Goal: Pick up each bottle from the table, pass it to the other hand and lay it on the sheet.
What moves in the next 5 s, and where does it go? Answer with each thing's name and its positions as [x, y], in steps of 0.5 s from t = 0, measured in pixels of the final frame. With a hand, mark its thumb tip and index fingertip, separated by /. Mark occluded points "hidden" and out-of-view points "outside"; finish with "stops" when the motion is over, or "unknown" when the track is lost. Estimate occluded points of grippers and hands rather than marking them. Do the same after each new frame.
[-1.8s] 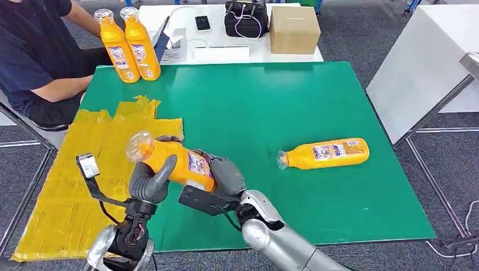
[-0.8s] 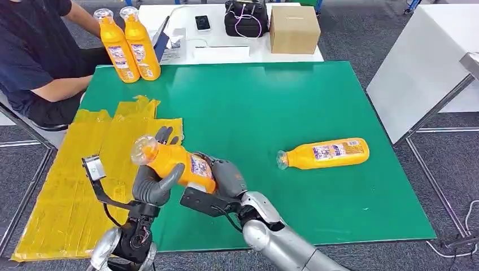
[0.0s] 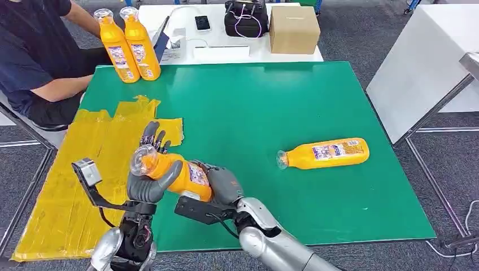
orange detergent bottle: [176, 175] [176, 174] [178, 173] [181, 173] [173, 174] [161, 170] [118, 167] [109, 178] [105, 188] [122, 180] [138, 162]
left robot hand: [180, 162]/[156, 123] [171, 154]/[167, 130] [173, 155]/[168, 137] [175, 156]/[169, 144] [162, 156]/[158, 146] [149, 154]/[147, 145] [147, 160]/[138, 149] [148, 180]/[146, 161] [151, 197]/[155, 172] [155, 198]/[161, 167] [150, 198]/[155, 166]
right robot hand: [193, 198]/[190, 162] [192, 198]/[189, 162] [195, 198]/[192, 160] [198, 198]/[196, 158] [218, 193]/[226, 151] [235, 184]/[247, 147] [262, 178]/[274, 142] [294, 163]/[311, 127] [320, 149]/[341, 114] [307, 142]/[327, 110] [294, 144]/[311, 111]

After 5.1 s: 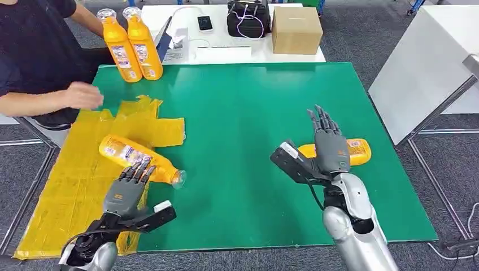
orange detergent bottle: [140, 159] [137, 142] [114, 128] [108, 112] [92, 68] [89, 55] [96, 52] [103, 52] [107, 52] stops
orange detergent bottle: [326, 153] [326, 153] [326, 153] [326, 153] [326, 153] [326, 153] [321, 155] [316, 155] [308, 154] [274, 147] [241, 140]
left robot hand: [150, 198]/[154, 166] [166, 193]/[164, 143] [177, 183]/[153, 129] [176, 181]/[150, 127] [175, 179]/[148, 125] [175, 179]/[148, 125] [182, 176]/[156, 121] [185, 173]/[160, 119] [186, 172]/[161, 119] [186, 174]/[166, 120] [186, 176]/[170, 120]
right robot hand: [292, 144]/[308, 111] [331, 167]/[352, 135] [344, 169]/[364, 137] [341, 162]/[360, 130] [341, 159]/[350, 128] [339, 160]/[346, 131] [331, 165]/[335, 137] [324, 166]/[329, 143] [316, 166]/[323, 147] [282, 168]/[291, 143] [249, 169]/[260, 139]
person's hand: [98, 91]/[103, 99] [121, 113]/[117, 129] [99, 110]/[101, 117] [96, 104]/[97, 117] [91, 80]/[99, 91] [94, 72]/[101, 81] [99, 69]/[104, 77] [92, 60]/[98, 67] [82, 49]/[90, 55] outside outside

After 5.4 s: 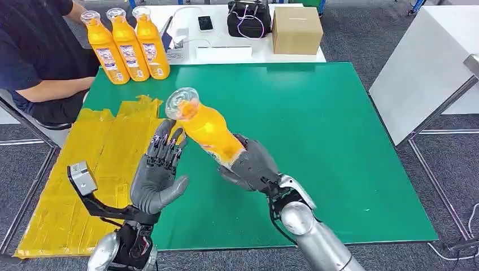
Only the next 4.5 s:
orange detergent bottle: [212, 133] [197, 143] [181, 152] [176, 156] [161, 155] [139, 155] [131, 158] [136, 164] [141, 171] [144, 175]
left robot hand: [186, 178]/[174, 121] [186, 173]/[176, 123] [187, 169]/[179, 126] [188, 167]/[177, 129] [178, 171]/[168, 131] [163, 173]/[156, 131] [155, 171]/[147, 130] [154, 169]/[138, 124] [153, 167]/[129, 119] [153, 165]/[123, 115]
right robot hand: [220, 170]/[233, 135] [210, 175]/[216, 141] [200, 181]/[200, 147] [197, 184]/[192, 148] [217, 186]/[222, 147] [251, 182]/[263, 143] [276, 175]/[283, 137] [288, 176]/[292, 134] [300, 176]/[301, 131] [307, 177]/[306, 129]

